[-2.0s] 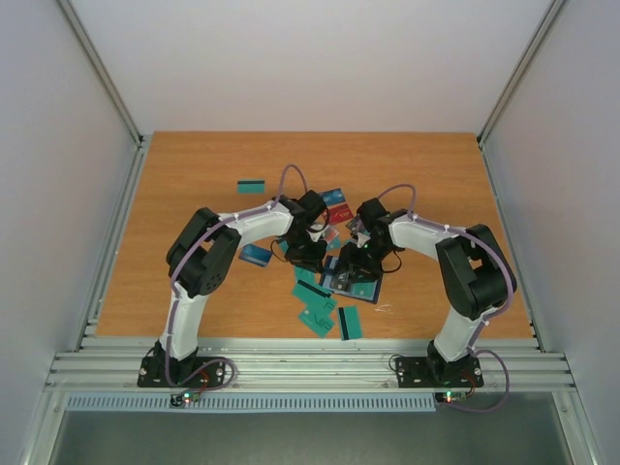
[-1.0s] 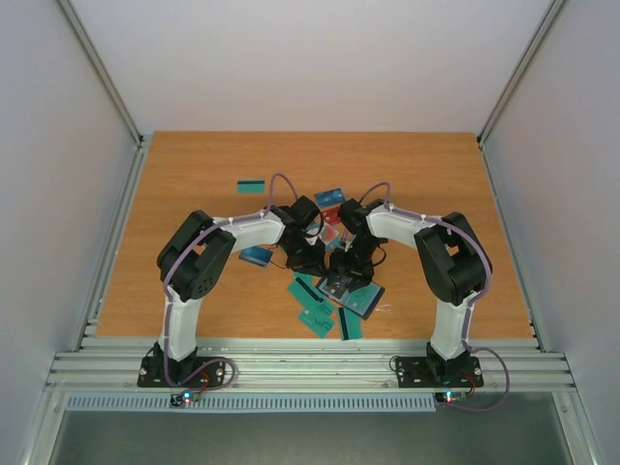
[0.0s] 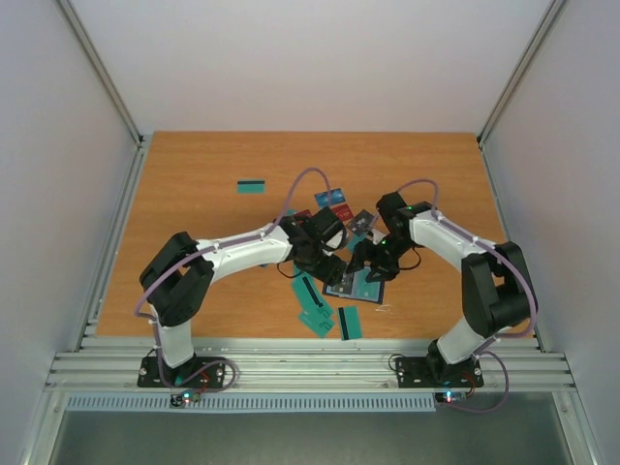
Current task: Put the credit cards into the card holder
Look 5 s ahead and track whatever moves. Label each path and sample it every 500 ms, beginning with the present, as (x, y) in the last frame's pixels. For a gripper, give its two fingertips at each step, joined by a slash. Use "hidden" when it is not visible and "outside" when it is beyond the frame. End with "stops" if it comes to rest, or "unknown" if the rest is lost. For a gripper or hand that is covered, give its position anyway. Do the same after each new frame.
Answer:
robot's left gripper: (320, 268)/(340, 279) (329, 259)/(352, 280) (320, 255)/(337, 271) (318, 263)/(324, 268) (324, 270)/(325, 270) (329, 271)/(330, 272) (332, 273)/(333, 274) (334, 274)/(334, 275) (336, 275)/(336, 275) (341, 278)/(341, 279) (336, 280)/(336, 281)
robot's right gripper: (347, 272)/(366, 279) (371, 272)/(389, 282) (375, 273)/(393, 283) (375, 276)/(393, 285) (371, 286)/(389, 298) (376, 281)/(395, 292) (372, 278)/(389, 289) (368, 273)/(383, 284) (365, 271)/(380, 282) (355, 270)/(370, 281) (348, 266)/(361, 278)

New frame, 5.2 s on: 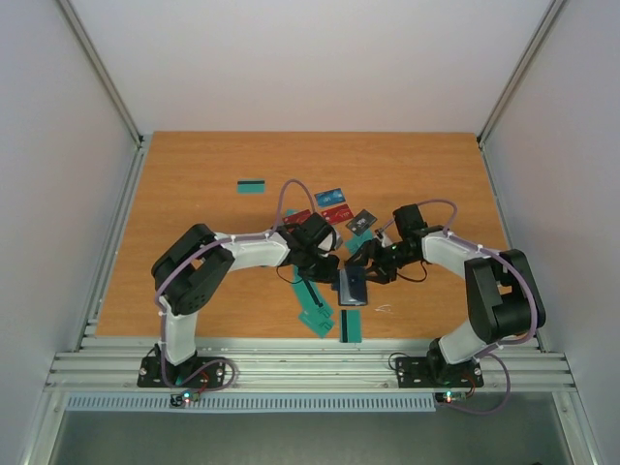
robot's left gripper: (337, 280)/(338, 280) (342, 280)/(343, 280) (340, 280)/(340, 280) (341, 277)/(342, 277) (349, 285)/(355, 285) (350, 285)/(359, 284) (351, 280)/(357, 279) (352, 279)/(356, 278) (353, 278)/(357, 277) (353, 277)/(357, 277) (355, 267)/(359, 267)
robot's right gripper: (346, 264)/(358, 276) (348, 271)/(353, 277) (346, 274)/(350, 280) (347, 272)/(351, 277) (349, 270)/(354, 275) (354, 268)/(359, 273) (362, 271)/(368, 277) (355, 284)/(362, 289) (354, 286)/(358, 289) (356, 288)/(356, 289) (357, 281)/(357, 281)

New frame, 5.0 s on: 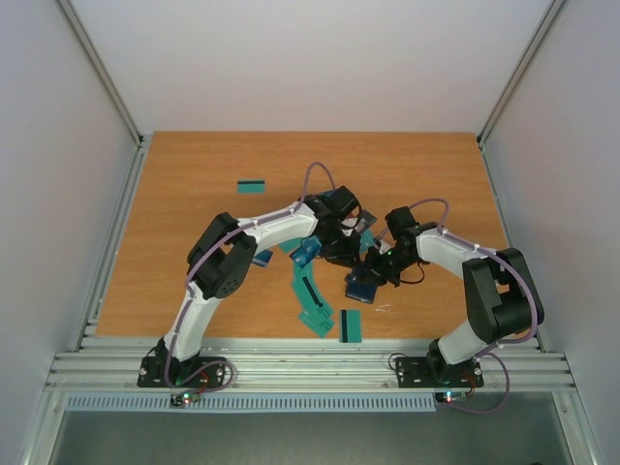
robot's left gripper: (355, 266)/(359, 266) (354, 271)/(359, 271) (352, 272)/(357, 273) (352, 271)/(356, 272) (352, 272)/(356, 272) (349, 270)/(357, 272) (343, 269)/(354, 271) (341, 268)/(354, 270) (343, 267)/(355, 269) (346, 268)/(357, 270) (350, 270)/(360, 272)

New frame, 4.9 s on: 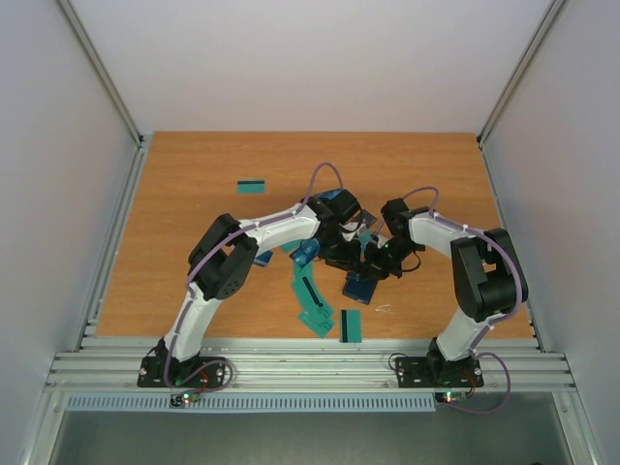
robot's left gripper: (349, 269)/(359, 271) (351, 272)/(361, 274) (351, 270)/(361, 273) (351, 275)/(359, 278) (352, 276)/(359, 280) (352, 277)/(358, 280) (351, 276)/(357, 280) (347, 262)/(360, 269) (267, 204)/(303, 215) (192, 210)/(232, 215) (174, 237)/(210, 233)
robot's right gripper: (361, 279)/(361, 279) (362, 280)/(362, 280) (363, 283)/(363, 283) (364, 285)/(364, 285) (363, 285)/(364, 286) (364, 286)/(364, 286) (363, 284)/(364, 285) (365, 259)/(387, 268) (390, 199)/(426, 206) (417, 198)/(459, 202) (411, 232)/(449, 233)

